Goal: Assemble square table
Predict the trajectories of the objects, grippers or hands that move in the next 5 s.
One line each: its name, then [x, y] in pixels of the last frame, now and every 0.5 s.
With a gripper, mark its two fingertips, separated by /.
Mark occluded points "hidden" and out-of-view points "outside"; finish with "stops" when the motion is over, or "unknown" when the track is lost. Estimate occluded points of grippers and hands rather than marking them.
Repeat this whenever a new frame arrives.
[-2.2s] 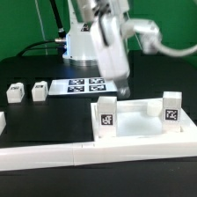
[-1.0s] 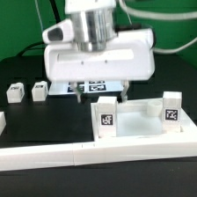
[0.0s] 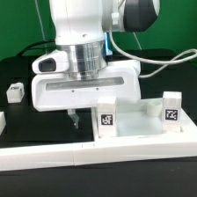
white square tabletop: [138, 121] [132, 122] [129, 120] [109, 116] [97, 114] [95, 114] [95, 115] [95, 116] [97, 119] [100, 121] [107, 123]
white table leg: [107, 117] [101, 117] [102, 115] [95, 112] [107, 106] hidden hidden hidden hidden hidden [129, 97]
white table leg: [172, 112] [166, 113] [165, 110] [146, 100] [132, 91] hidden hidden hidden hidden [81, 92] [76, 97]
gripper: [84, 128]/[97, 127] [89, 128]/[92, 127] [88, 127]/[91, 127] [69, 127]/[71, 126] [77, 128]/[79, 127] [87, 129]/[87, 127] [95, 129]/[94, 128] [115, 129]/[113, 129] [142, 125]/[139, 124] [145, 125]/[142, 125] [147, 127]/[144, 127]

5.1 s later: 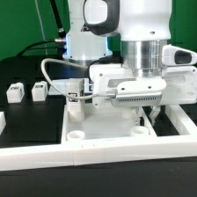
white square tabletop: [108, 124] [118, 123] [124, 122] stops
white table leg: [129, 97] [139, 95] [145, 94] stops
white table leg: [75, 98] [86, 97] [92, 96] stops
gripper: [149, 127]/[146, 127] [167, 125]/[165, 125] [165, 127]/[148, 126] [164, 129]/[132, 127] [167, 119]/[133, 116] [122, 67]/[85, 60] [73, 63]/[42, 55] [60, 75]/[44, 67] [51, 87]/[51, 77] [31, 87]/[44, 80] [10, 88]/[34, 82]

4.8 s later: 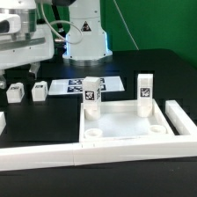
white table leg: [40, 91] [40, 91] [40, 91] [40, 91] [40, 91] [40, 91] [42, 90] [44, 89] stops
gripper: [8, 88]/[29, 81] [14, 84]/[42, 80] [22, 85]/[50, 82] [30, 85]/[56, 80] [25, 86]/[51, 81] [28, 89]/[54, 84] [32, 94]/[55, 89] [43, 92]/[46, 91] [45, 91]/[46, 91] [28, 92]/[46, 87] [29, 94]/[53, 87]

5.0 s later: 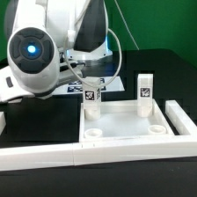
white square tabletop: [124, 122] [120, 122] stops
white table leg: [44, 89] hidden hidden hidden [39, 68] [38, 56] [39, 42] [40, 34] [68, 37] [116, 58] [131, 72]
gripper: [29, 94]/[53, 87] [34, 96]/[57, 88] [40, 94]/[51, 90] [41, 94]/[51, 91] [38, 86]/[49, 82] [24, 56]/[35, 51] [32, 50]/[45, 45] [32, 34]/[48, 30] [64, 33]/[82, 30] [100, 49]/[119, 47] [123, 66]/[141, 64]

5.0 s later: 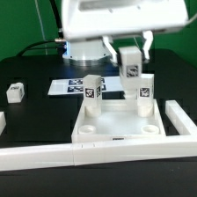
white square tabletop: [119, 121] [119, 121] [119, 121] [118, 121] [118, 121] [118, 121] [118, 121] [118, 121] [120, 121] [125, 122] [132, 122]
white table leg: [145, 94] [145, 94] [144, 93] [144, 93] [145, 94] [145, 94] [145, 94] [145, 94] [145, 93] [146, 93] [151, 93]
white table leg: [93, 94] [93, 94] [91, 94] [91, 94] [92, 94] [92, 94] [92, 94] [92, 94] [92, 95] [93, 96] [98, 97]
white table leg: [131, 72] [149, 97] [150, 104] [150, 109] [150, 110] [148, 110] [147, 110] [147, 110] [152, 110] [157, 111] [164, 112]
gripper: [123, 66]/[141, 64] [140, 89]/[157, 87] [143, 100]/[160, 98] [143, 106]/[160, 104] [137, 107]/[164, 103] [132, 107]/[169, 103] [125, 99]/[163, 92] [138, 104]/[176, 96] [143, 104]/[172, 100] [147, 105]/[164, 106] [162, 103]/[170, 109]

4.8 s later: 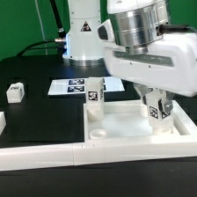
white square tabletop: [128, 122] [138, 121] stops
white table leg: [148, 94] [156, 93] stops
white table leg: [95, 97] [103, 96] stops
white table leg: [159, 112] [171, 112] [171, 111] [173, 111] [173, 111] [173, 111] [173, 111] [173, 111] [174, 111] [175, 111] [171, 112]
gripper: [152, 105]/[164, 109] [166, 103]/[173, 109] [155, 102]/[186, 109] [156, 106]/[195, 105] [166, 105]/[185, 107] [170, 105]/[179, 110] [168, 106]/[184, 109] [161, 104]/outside [165, 105]/[195, 101] [168, 103]/[186, 104] [169, 103]/[178, 108]

